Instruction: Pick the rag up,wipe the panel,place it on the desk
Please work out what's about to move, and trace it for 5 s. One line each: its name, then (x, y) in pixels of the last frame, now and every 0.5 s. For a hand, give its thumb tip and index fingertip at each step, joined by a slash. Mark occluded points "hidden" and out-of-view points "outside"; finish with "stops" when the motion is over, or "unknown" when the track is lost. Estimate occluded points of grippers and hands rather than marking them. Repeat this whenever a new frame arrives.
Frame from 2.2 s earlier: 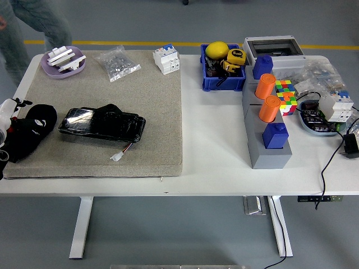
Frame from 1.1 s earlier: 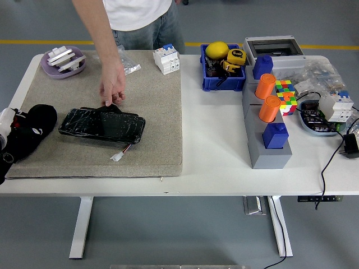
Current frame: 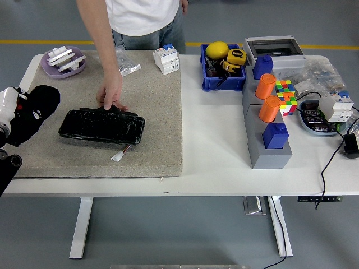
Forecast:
black cloth rag: (33, 115) (54, 115) (79, 119) (107, 127) (132, 136) (119, 132) (95, 124) (67, 121) (63, 118) (93, 119) (119, 129)
robot hand: (43, 114)/(30, 96) (63, 115)/(52, 96) (86, 121)/(78, 101) (114, 130)/(109, 109) (141, 141)/(140, 119) (130, 135)/(124, 113) (100, 126)/(91, 105) (75, 123)/(63, 103) (68, 120)/(57, 101) (96, 122)/(86, 101) (127, 134)/(122, 112)

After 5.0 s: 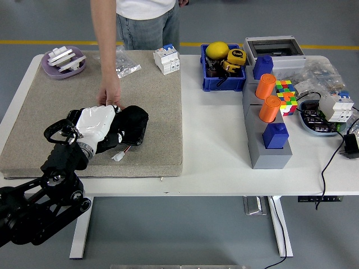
black cloth rag: (119, 129) (130, 133) (114, 128) (88, 122) (66, 119) (70, 119) (102, 124) (124, 131) (128, 134) (109, 129) (82, 123)
robot hand: (127, 134)/(122, 112) (137, 138)/(134, 115) (122, 133)/(116, 110) (93, 126)/(84, 104) (69, 122)/(58, 102) (74, 123)/(63, 102) (108, 127)/(99, 106) (133, 137)/(127, 114) (136, 139)/(131, 116) (116, 133)/(107, 111) (86, 127)/(75, 106)
human hand on the right: (181, 3)/(180, 7) (172, 10)/(173, 14) (171, 13)/(172, 18) (173, 14)/(175, 19) (175, 14)/(177, 19) (177, 15)/(178, 20) (177, 15)/(178, 21) (176, 16)/(177, 21) (175, 15)/(176, 21) (176, 15)/(177, 20) (178, 14)/(179, 19)

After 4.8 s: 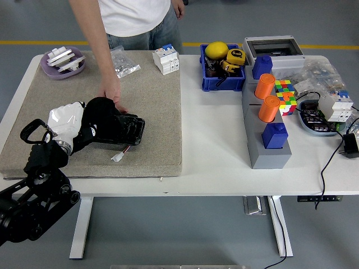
black cloth rag: (94, 124) (64, 121) (39, 118) (35, 121) (33, 126) (30, 128) stops
robot hand: (99, 128)/(88, 106) (68, 125)/(55, 105) (48, 121)/(33, 102) (44, 123)/(31, 104) (42, 128)/(31, 107) (38, 132)/(26, 102) (36, 121)/(20, 89) (56, 84)/(29, 58) (69, 71)/(45, 51) (67, 73)/(47, 56) (62, 72)/(43, 56)
human hand on the left: (108, 110)/(120, 110) (108, 110)/(120, 110) (114, 94)/(124, 102) outside outside outside outside outside outside outside outside
human hand on the right: (178, 14)/(178, 20) (178, 14)/(179, 19) (173, 21)/(174, 25) (143, 24)/(147, 29) outside outside outside outside outside outside outside

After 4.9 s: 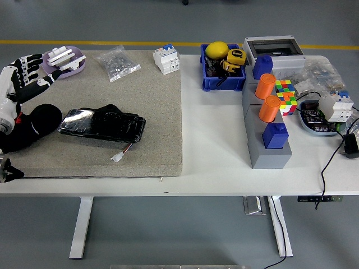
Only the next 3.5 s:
robot hand: (62, 71)/(43, 55) (65, 74)/(47, 59) (63, 74)/(45, 58) (62, 72)/(43, 56) (60, 60)/(43, 42) (55, 40)/(39, 18) (54, 35)/(38, 10) (52, 33)/(35, 7)

